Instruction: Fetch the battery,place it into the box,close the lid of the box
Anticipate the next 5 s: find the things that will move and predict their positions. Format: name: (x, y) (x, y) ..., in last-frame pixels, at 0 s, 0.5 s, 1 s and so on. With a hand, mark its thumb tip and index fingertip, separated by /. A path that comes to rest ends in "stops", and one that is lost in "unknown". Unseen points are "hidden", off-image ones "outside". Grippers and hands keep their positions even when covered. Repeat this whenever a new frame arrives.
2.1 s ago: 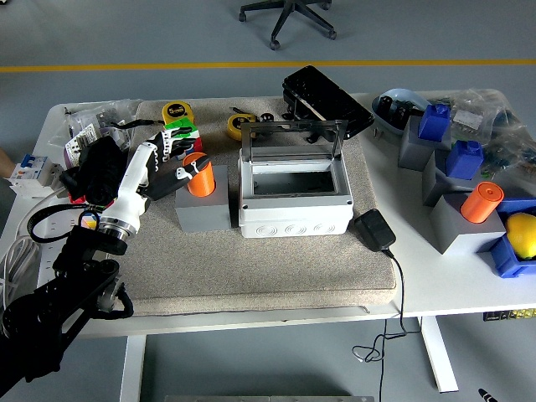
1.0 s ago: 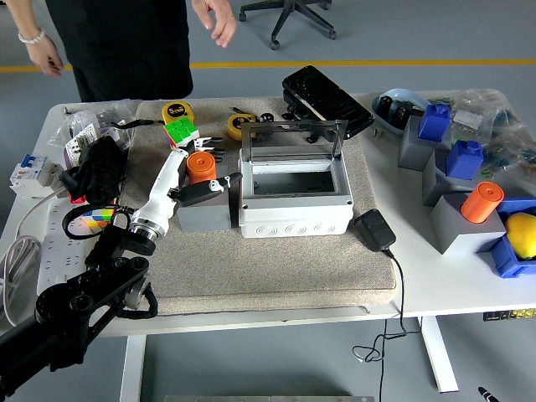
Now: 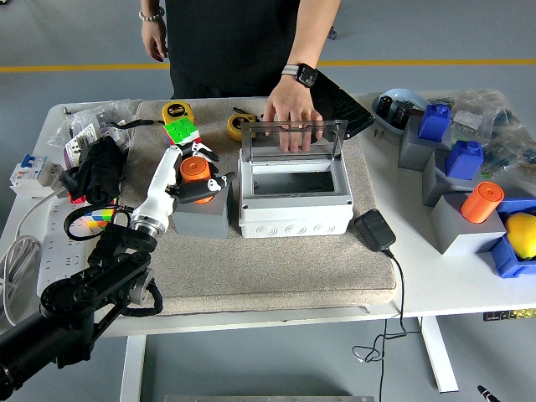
orange cylindrical battery: (197, 179) (201, 177) (241, 171) (307, 162) (315, 168) (292, 173) (288, 175) (284, 182) stops
left robot hand: (234, 174)/(219, 159) (236, 164)/(220, 160) (279, 171)/(265, 162) (347, 186)/(337, 170) (349, 192)/(344, 176) (324, 195)/(321, 176) (321, 200)/(327, 171) (332, 196)/(343, 160) (341, 186)/(352, 149) (327, 178)/(332, 140) (293, 191)/(285, 160)
human hand with bead bracelet on the left: (165, 56)/(162, 61) (162, 72)/(159, 79) (159, 78)/(155, 86) (158, 79)/(155, 86) stops

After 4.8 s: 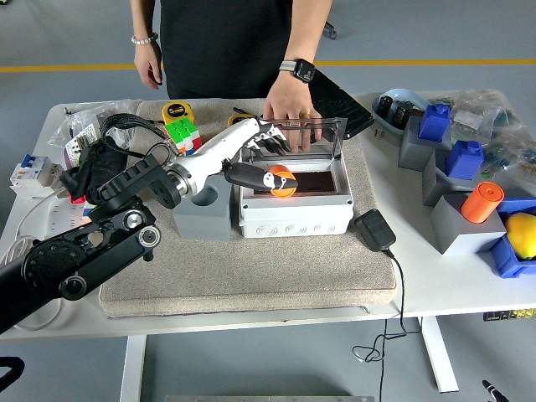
orange cylindrical battery: (282, 183) (282, 183) (307, 182) (309, 181) (310, 180) (310, 180) (310, 180) (310, 180) (312, 181) (312, 183) (314, 186)
white plastic box: (295, 192) (295, 192) (295, 192) (295, 192) (295, 192) (295, 192) (295, 192) (296, 193) (297, 195) (299, 198) (302, 201)
tinted transparent box lid: (293, 139) (293, 139) (293, 139) (293, 139) (293, 139) (293, 141) (294, 149) (295, 163) (297, 177) (298, 182) (301, 186)
left robot hand: (297, 183)/(290, 151) (286, 203)/(277, 174) (350, 217)/(342, 187) (352, 164)/(343, 123) (341, 136)/(329, 91) (327, 145)/(314, 106) (340, 161)/(327, 126) (350, 190)/(338, 157) (354, 211)/(342, 180) (356, 213)/(345, 184) (362, 212)/(350, 186)
human hand with bead bracelet on the left: (161, 82)/(157, 90) (161, 82)/(157, 90) (160, 81)/(157, 89) (159, 81)/(156, 89) (159, 81)/(156, 89) (161, 82)/(157, 90) (161, 83)/(158, 91) (161, 84)/(158, 91) (165, 80)/(161, 87) (171, 73)/(167, 80) (167, 74)/(164, 82)
human hand with watch on the right: (268, 133)/(283, 152) (268, 133)/(283, 152) (268, 133)/(283, 152) (269, 134)/(283, 152) (270, 134)/(283, 152) (270, 134)/(283, 152) (269, 133)/(283, 151) (270, 132)/(283, 150) (273, 134)/(283, 153) (275, 137)/(284, 157) (276, 140)/(286, 160)

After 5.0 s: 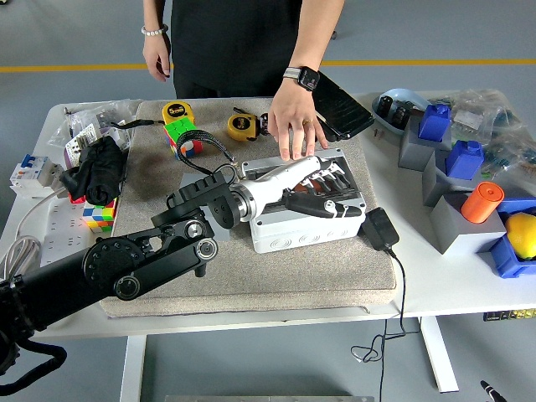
orange cylindrical battery: (314, 186) (314, 186) (314, 186) (312, 182) (307, 172) stops
white plastic box: (302, 201) (302, 201) (302, 201) (298, 195) (292, 183) stops
tinted transparent box lid: (301, 186) (301, 186) (301, 186) (297, 179) (291, 168) stops
left robot hand: (362, 212)/(350, 186) (362, 214)/(353, 176) (331, 154)/(322, 115) (166, 107)/(148, 87) (82, 91)/(59, 80) stops
human hand with bead bracelet on the left: (167, 74)/(164, 82) (168, 74)/(165, 82) (168, 74)/(164, 82) (180, 61)/(176, 70) (183, 61)/(179, 71) (144, 33)/(145, 40) outside outside outside outside outside
human hand with watch on the right: (276, 140)/(286, 160) (276, 139)/(284, 158) (277, 136)/(294, 151) (309, 146)/(333, 167) (317, 142)/(343, 166) (314, 132)/(349, 147) (17, 29)/(4, 47) outside outside outside outside

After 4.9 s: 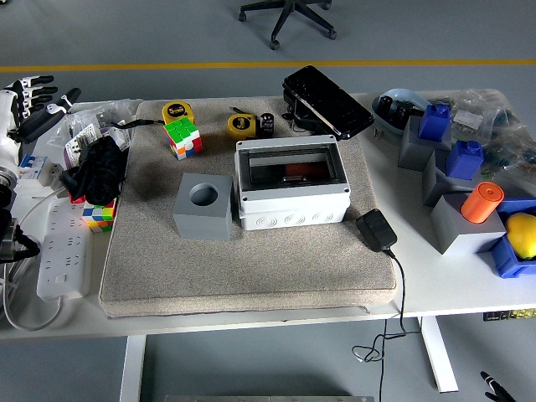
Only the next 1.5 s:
left robot hand: (79, 90)/(54, 78) (83, 97)/(58, 85) (87, 103)/(62, 90) (85, 102)/(60, 90)

